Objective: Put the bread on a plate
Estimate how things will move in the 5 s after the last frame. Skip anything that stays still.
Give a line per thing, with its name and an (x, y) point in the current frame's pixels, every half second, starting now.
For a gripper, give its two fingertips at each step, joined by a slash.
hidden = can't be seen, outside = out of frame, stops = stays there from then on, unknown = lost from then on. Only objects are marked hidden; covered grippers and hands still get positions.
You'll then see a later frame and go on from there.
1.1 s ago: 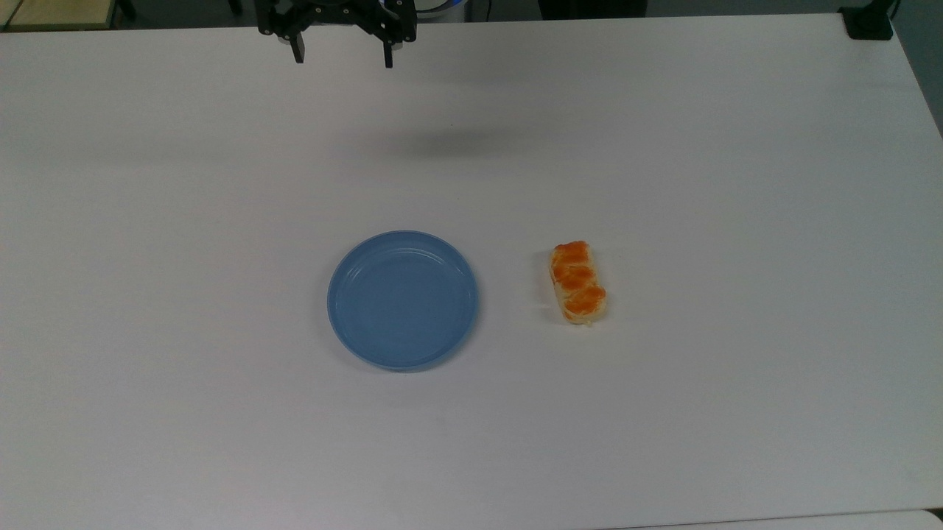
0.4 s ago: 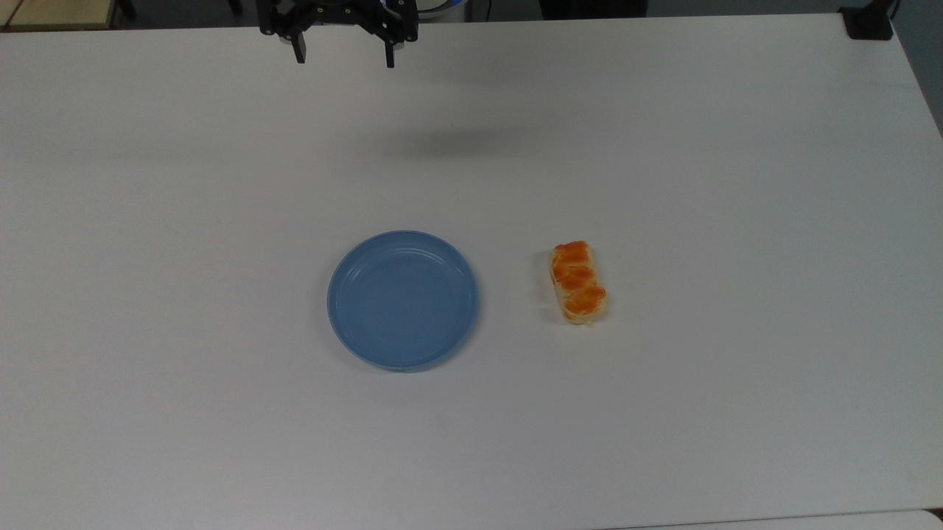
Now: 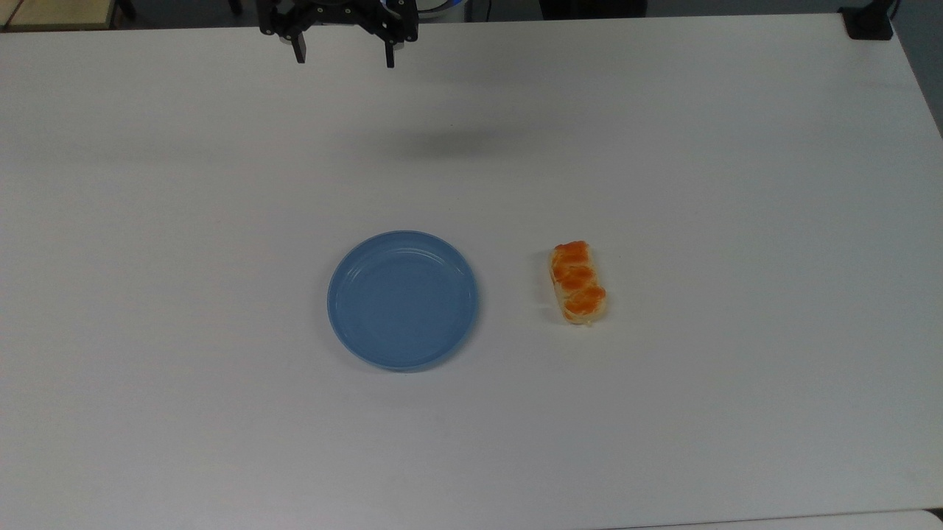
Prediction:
toasted bread loaf: (578, 283) (578, 283) (578, 283) (578, 283) (578, 283) (578, 283) (576, 279) (525, 271) (419, 281) (397, 303) (398, 315)
black two-finger gripper: (302, 62)/(390, 66) (307, 65)/(397, 68) (340, 92)/(427, 91) (422, 165)/(504, 156) (502, 234)/(576, 225) (550, 282)/(617, 274) (553, 296)/(606, 289) (505, 284)/(547, 278) (393, 293)/(441, 290) (363, 303)/(424, 304) (347, 269)/(426, 276)

